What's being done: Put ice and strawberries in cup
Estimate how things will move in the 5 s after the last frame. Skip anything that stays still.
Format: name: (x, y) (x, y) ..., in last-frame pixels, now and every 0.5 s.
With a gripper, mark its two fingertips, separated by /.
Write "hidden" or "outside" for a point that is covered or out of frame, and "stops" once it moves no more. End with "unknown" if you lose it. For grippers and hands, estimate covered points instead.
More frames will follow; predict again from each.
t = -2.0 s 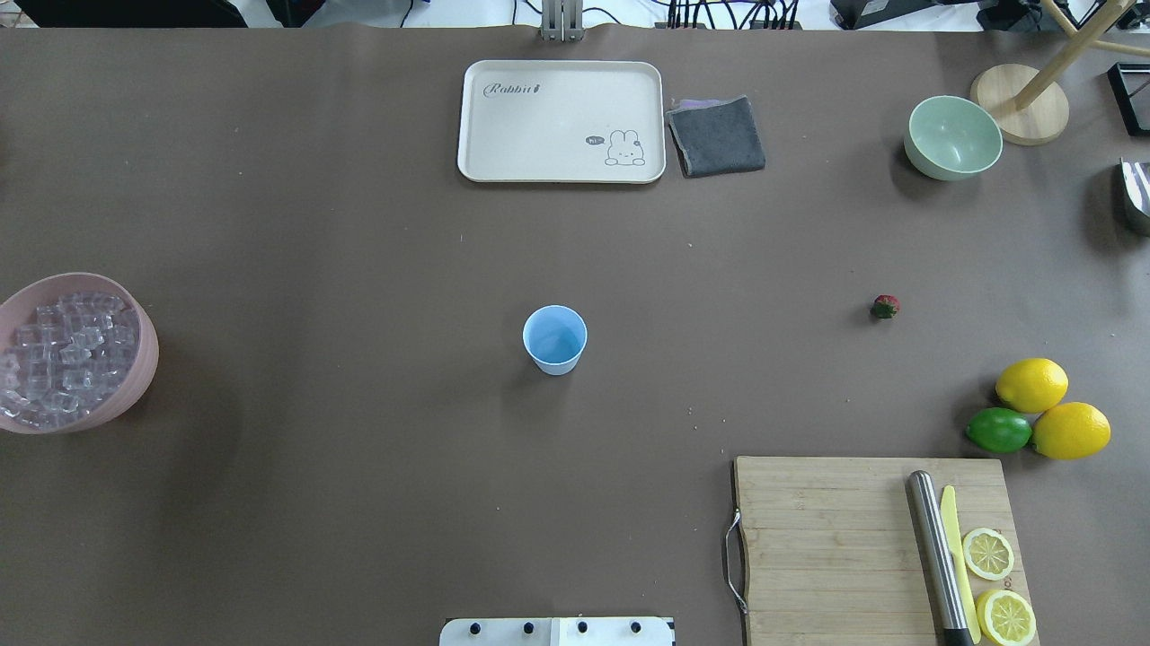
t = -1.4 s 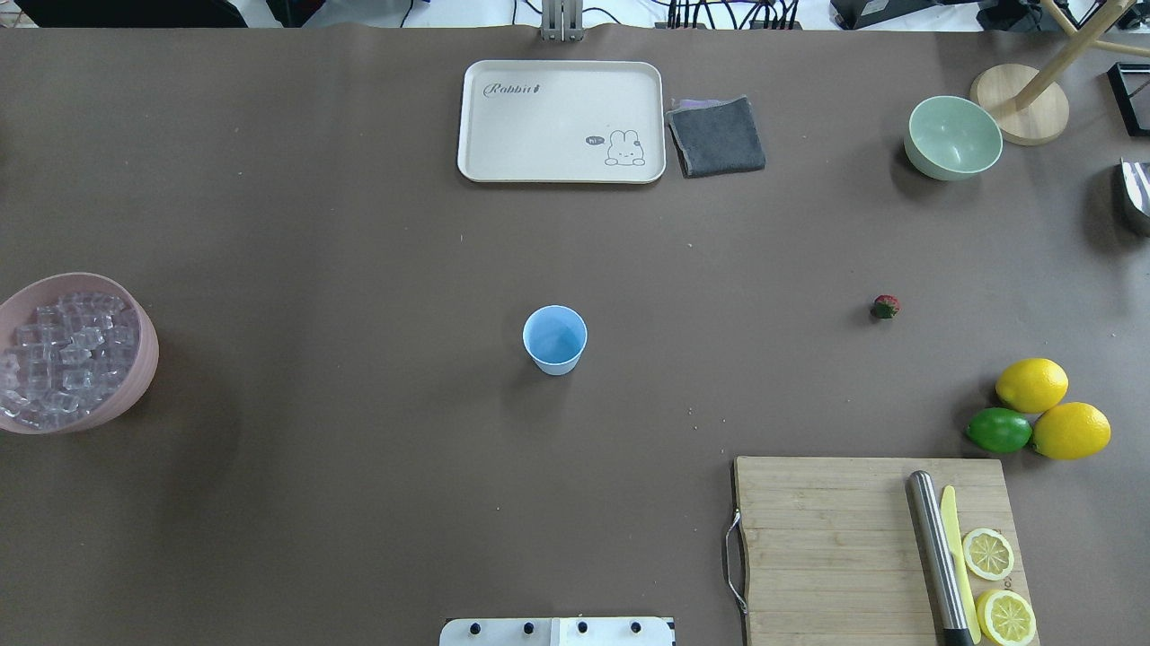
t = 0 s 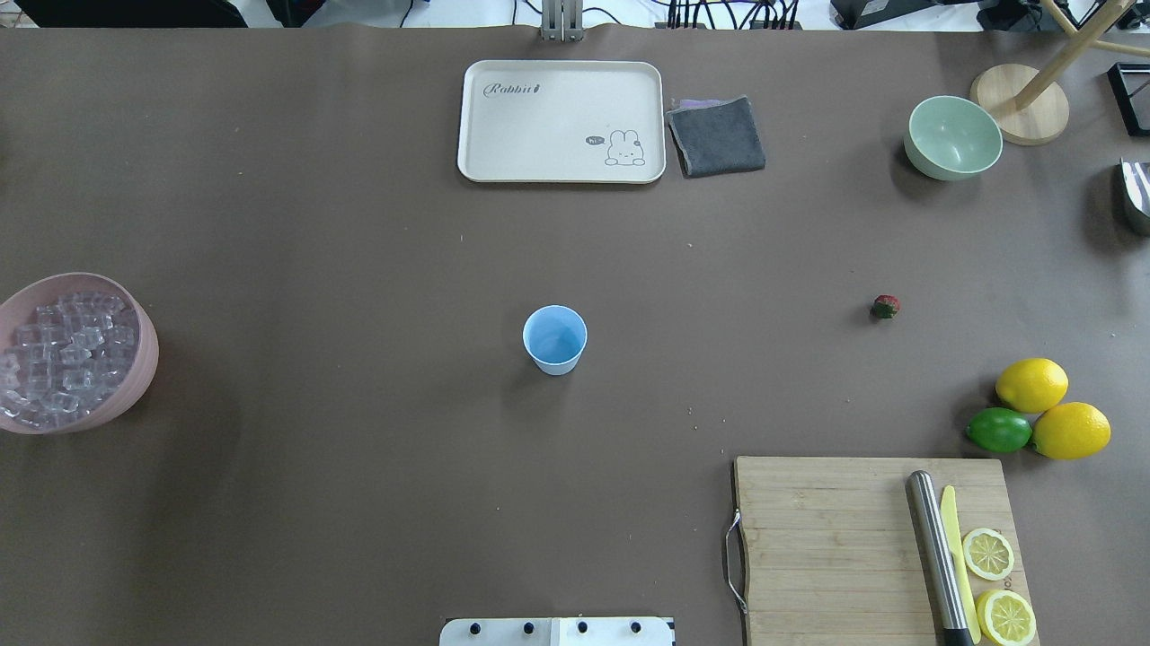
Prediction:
robot's left gripper: outside outside outside outside outside/(60, 287) (30, 333)/(99, 337) (39, 339)/(97, 343) (49, 340)/(96, 343) (49, 341)/(94, 345) (58, 339)/(101, 343) (63, 338)/(101, 342)

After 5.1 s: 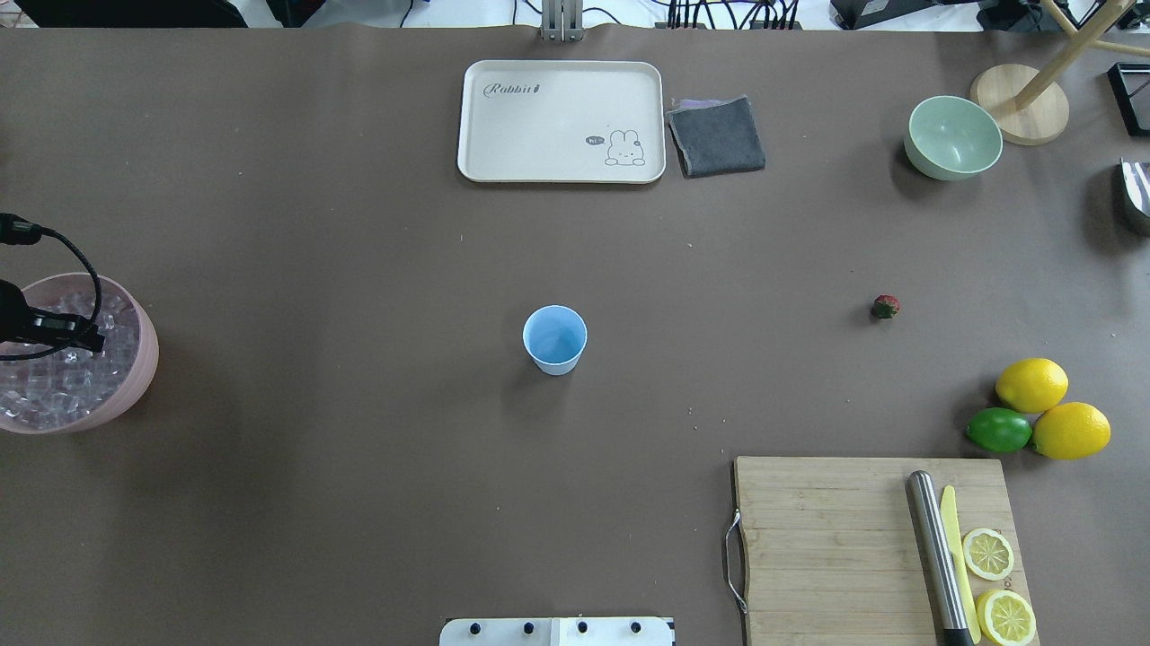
clear ice cube: (93, 341) (95, 341) (72, 331) (49, 319) hidden hidden (178, 220) (399, 270) (537, 310) (548, 326) (550, 339)
robot's left gripper: (65, 339)/(100, 342) (81, 338)/(98, 340) (64, 326)/(81, 329) (6, 295)/(22, 298) outside outside (174, 198)/(192, 199) (420, 268)/(440, 270) (521, 300)/(540, 303) (539, 309)/(558, 312) (523, 313)/(582, 320)

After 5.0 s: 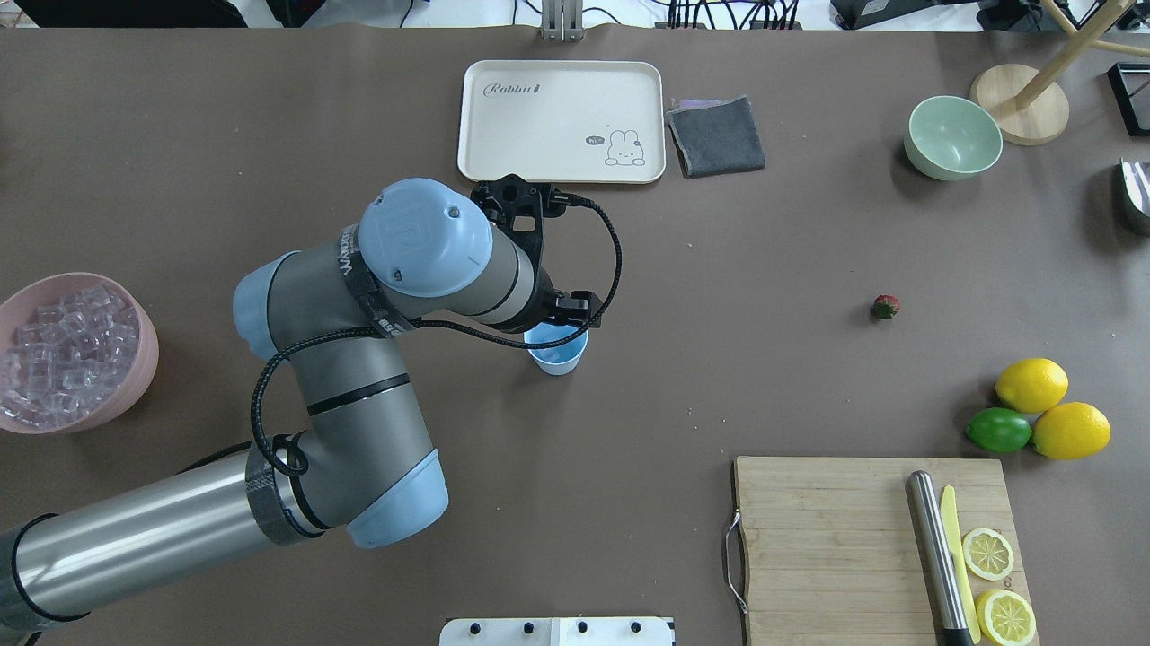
robot's left gripper: (524, 314)/(580, 320) (440, 270)/(519, 277) (170, 222)/(255, 244) outside/(72, 290) outside/(48, 306) (16, 328)/(91, 330) (32, 346)/(94, 348) (50, 354)/(91, 356) (55, 370)/(96, 372) (49, 376)/(90, 378) (62, 379)/(89, 380)

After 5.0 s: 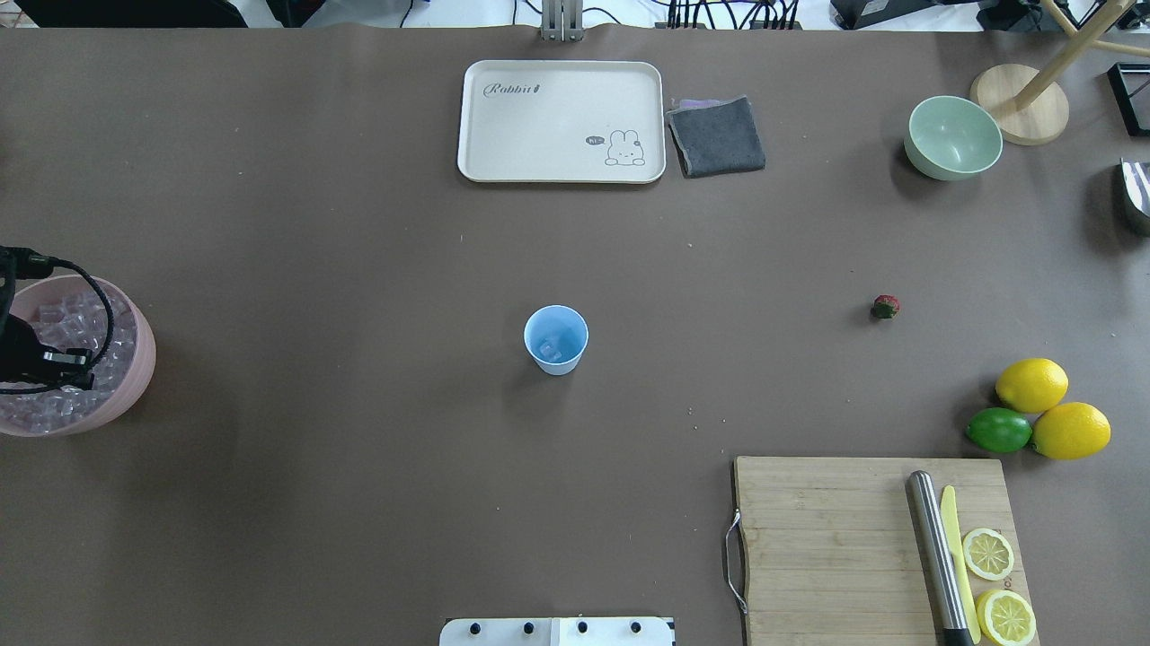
clear ice cube: (79, 380) (85, 374) (13, 334) hidden (227, 181) (436, 252) (524, 304) (553, 324) (558, 338) stops
robot's left gripper: (59, 379)/(90, 380) (73, 371)/(94, 372) (4, 326)/(26, 328) outside/(1, 240) (209, 178)/(234, 176) (444, 256)/(466, 253) (517, 302)/(537, 301) (535, 323)/(555, 323) (523, 324)/(570, 321) (435, 280)/(511, 275) (187, 238)/(266, 256)

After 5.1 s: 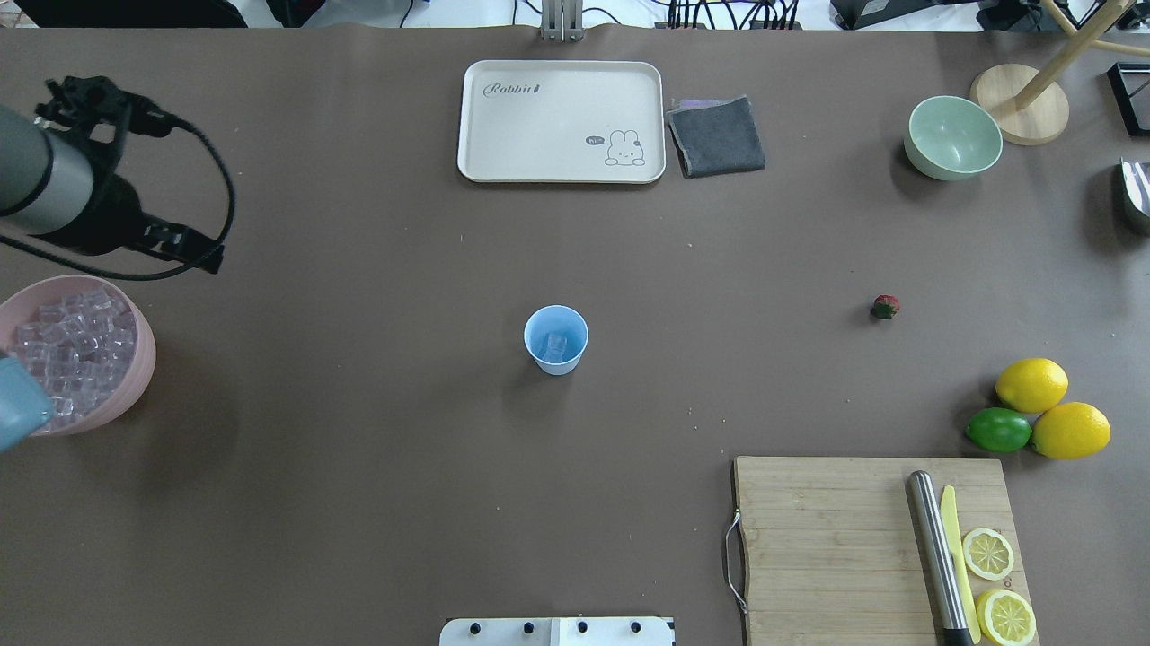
robot's left gripper: (148, 240)/(225, 262) (23, 293)/(88, 316) outside/(25, 345) outside/(31, 343) (8, 352)/(45, 357) (8, 365)/(60, 374) (22, 381)/(76, 390) (25, 385)/(79, 395) (26, 389)/(76, 398) (27, 396)/(68, 403) (30, 401)/(71, 409)

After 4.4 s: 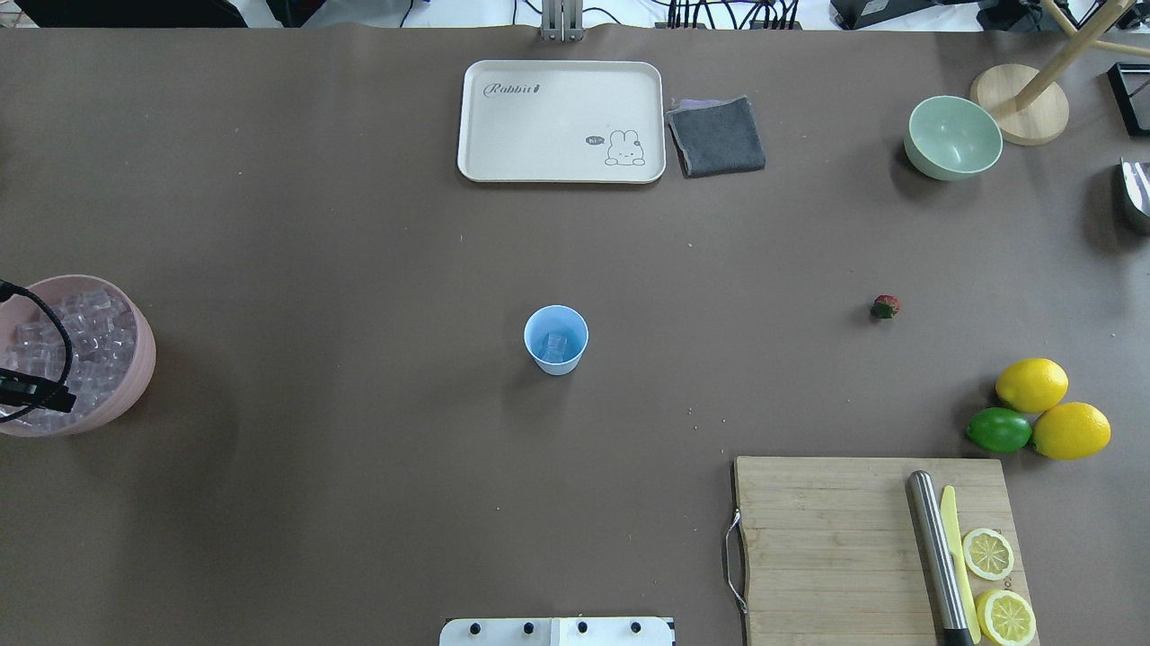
clear ice cube: (57, 406) (59, 406) (61, 407) (61, 409) (59, 408) hidden hidden (137, 151) (408, 237) (523, 279) (555, 304)
robot's left gripper: (27, 394)/(69, 402) (29, 400)/(70, 408) (33, 403)/(71, 410) (43, 406)/(67, 411) (55, 413)/(73, 416) (10, 385)/(27, 390) outside (95, 150)/(114, 152) (406, 234)/(425, 234) (523, 287)/(541, 287) (538, 302)/(555, 302)

